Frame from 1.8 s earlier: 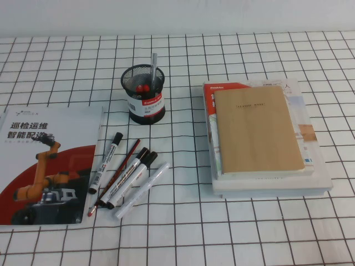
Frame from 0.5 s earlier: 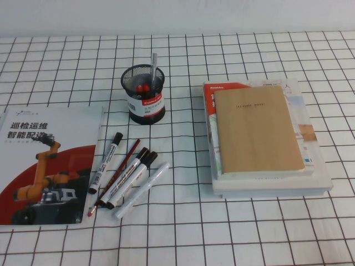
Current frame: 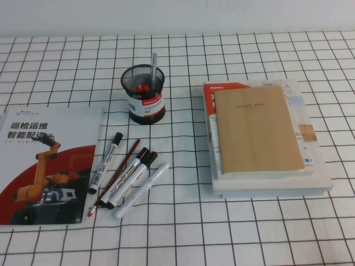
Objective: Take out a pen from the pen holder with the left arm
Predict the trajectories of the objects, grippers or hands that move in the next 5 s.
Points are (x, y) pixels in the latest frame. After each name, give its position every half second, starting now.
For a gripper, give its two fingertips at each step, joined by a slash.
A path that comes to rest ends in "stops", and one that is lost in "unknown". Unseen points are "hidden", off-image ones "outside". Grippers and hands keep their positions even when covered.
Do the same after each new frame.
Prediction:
black gripper: outside outside (29, 157)/(17, 140) (76, 116)/(69, 96) (124, 76)/(122, 52) (153, 56)/(154, 32) (158, 59)/(161, 36) (159, 64)/(162, 42) (158, 65)/(161, 44) (157, 64)/(159, 46) (155, 59)/(156, 50)

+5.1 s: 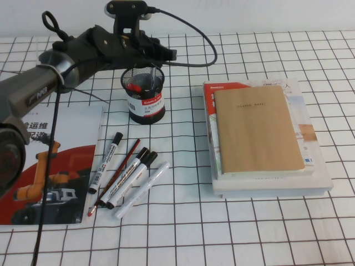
silver pen: (151, 84) (128, 75) (105, 66) (100, 112) (99, 173) (124, 186) (133, 188) stops
red pencil: (114, 177) (114, 177) (114, 177) (114, 177) (114, 177) (114, 177) (114, 177) (110, 175) (107, 173) stops
black gripper: (154, 58)/(155, 51) (136, 42)/(134, 37) (117, 26)/(113, 22) (116, 76)/(111, 72) (120, 141)/(114, 137) (148, 164)/(143, 160) (155, 168)/(149, 163) (157, 170)/(147, 161) (158, 167)/(145, 156) (148, 156)/(135, 141) (100, 190)/(92, 163)

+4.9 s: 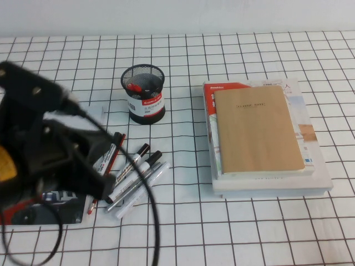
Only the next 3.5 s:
black gripper: (110, 186)/(103, 155) (60, 206)/(49, 197) (41, 204)/(29, 200) outside outside outside outside outside

